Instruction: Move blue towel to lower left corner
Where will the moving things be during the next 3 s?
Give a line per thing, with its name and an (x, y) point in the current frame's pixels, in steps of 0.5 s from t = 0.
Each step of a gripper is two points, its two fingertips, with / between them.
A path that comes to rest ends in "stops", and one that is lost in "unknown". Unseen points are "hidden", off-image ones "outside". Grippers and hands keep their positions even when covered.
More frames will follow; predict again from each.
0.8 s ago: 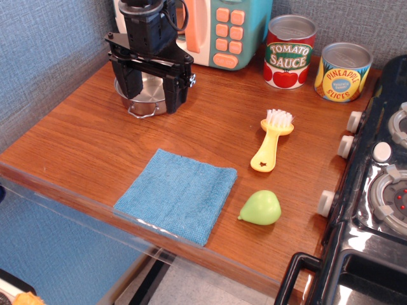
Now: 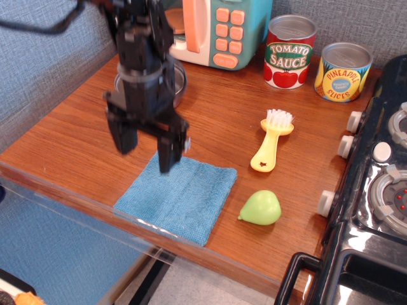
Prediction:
blue towel: (177, 195) (177, 195) (178, 195) (177, 193) (140, 177) (96, 157) (69, 145)
black robot gripper: (127, 152)/(165, 171) (143, 184)/(183, 207) (152, 193)/(190, 215) (153, 192)/(190, 214) (118, 175)/(153, 194) (75, 156)/(107, 171) (50, 144)/(80, 158)

